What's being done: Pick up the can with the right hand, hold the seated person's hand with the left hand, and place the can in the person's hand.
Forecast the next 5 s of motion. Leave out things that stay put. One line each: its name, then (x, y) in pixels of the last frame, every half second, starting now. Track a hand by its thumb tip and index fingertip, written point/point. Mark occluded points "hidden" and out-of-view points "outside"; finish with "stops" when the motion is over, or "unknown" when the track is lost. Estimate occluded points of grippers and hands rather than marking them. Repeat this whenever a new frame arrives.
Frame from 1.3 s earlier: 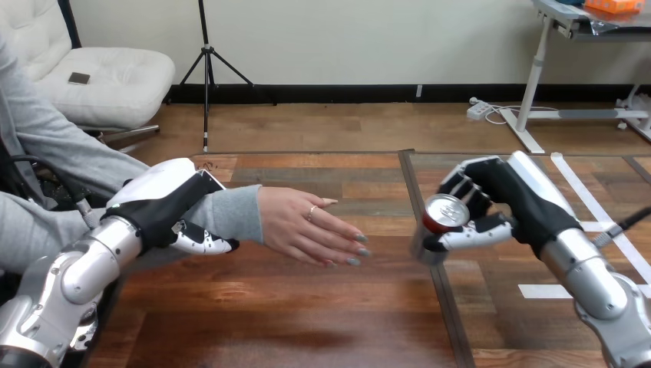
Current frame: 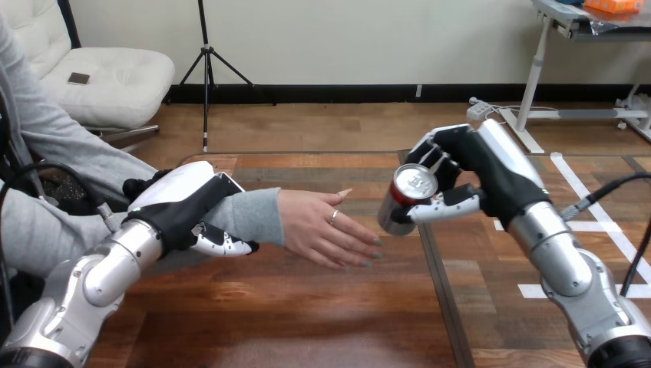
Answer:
red and silver can: (407, 200) (388, 199) (373, 193) (370, 192) (366, 192) (365, 191) (365, 191) (366, 189) (367, 186) stops
left robot hand: (256, 246)/(242, 195) (265, 247)/(250, 196) (272, 247)/(255, 196) (275, 248)/(258, 197) (275, 249)/(258, 198) (275, 249)/(258, 198) (274, 248)/(258, 198) (273, 246)/(259, 197) (274, 242)/(259, 193) (274, 241)/(259, 192) (273, 241)/(263, 190)
right robot hand: (393, 215)/(406, 166) (373, 217)/(387, 166) (359, 211)/(370, 161) (355, 210)/(366, 159) (351, 211)/(363, 158) (349, 210)/(361, 158) (348, 209)/(361, 157) (348, 207)/(362, 155) (349, 204)/(363, 152) (350, 203)/(363, 151) (347, 199)/(360, 149)
human hand on the right: (349, 192)/(379, 241) (356, 187)/(389, 239) (361, 189)/(392, 238) (360, 187)/(388, 234) (357, 186)/(379, 223) (355, 185)/(376, 222) (355, 184)/(377, 221) (355, 182)/(378, 219) stops

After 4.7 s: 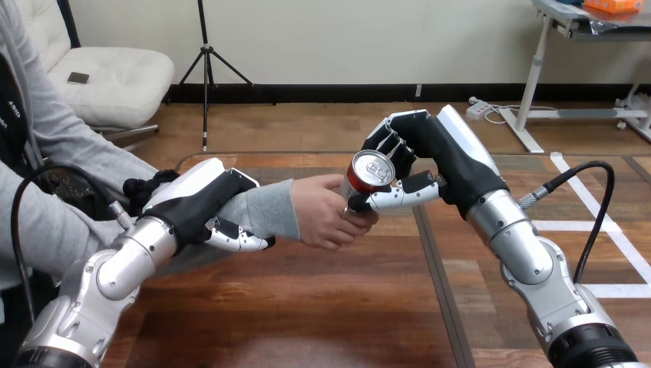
red and silver can: (367, 184) (367, 182) (366, 181) (366, 178) (364, 180) (357, 196) (347, 222) (337, 247) (304, 246) (265, 239) (226, 232)
left robot hand: (274, 241)/(259, 191) (273, 241)/(265, 189) (272, 241)/(272, 186) (288, 238)/(282, 178) (305, 234)/(289, 175) (300, 223)/(287, 170) (282, 209)/(279, 163) (265, 195)/(270, 155) (245, 204)/(252, 165) (223, 218)/(231, 179) (202, 233)/(210, 193)
right robot hand: (350, 203)/(363, 150) (346, 197)/(358, 147) (342, 190)/(352, 144) (340, 173)/(344, 126) (345, 157)/(344, 111) (357, 150)/(350, 106) (373, 149)/(360, 105) (389, 148)/(370, 104) (408, 163)/(385, 122) (428, 183)/(400, 144) (448, 203)/(415, 167)
human hand on the right: (356, 178)/(378, 216) (356, 179)/(378, 214) (355, 180)/(378, 213) (354, 178)/(381, 211) (354, 180)/(381, 212) (348, 194)/(374, 226) (339, 216)/(362, 250) (329, 239)/(350, 273) (294, 243)/(323, 273) (252, 244)/(292, 267) (211, 244)/(261, 261)

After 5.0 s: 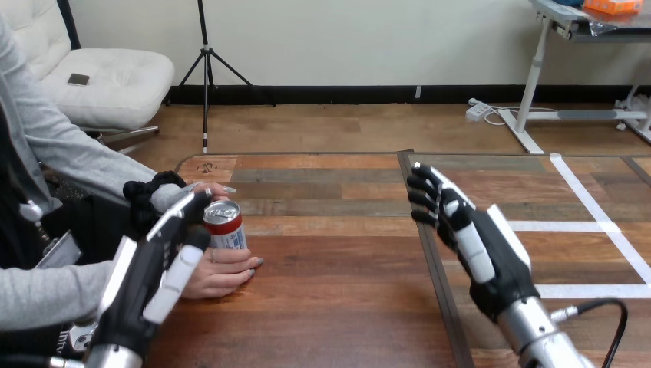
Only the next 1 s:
left robot hand: (202, 233)/(210, 193) (191, 242)/(204, 212) (177, 233)/(205, 216)
right robot hand: (448, 203)/(415, 167) (449, 212)/(415, 188) (480, 221)/(432, 186)

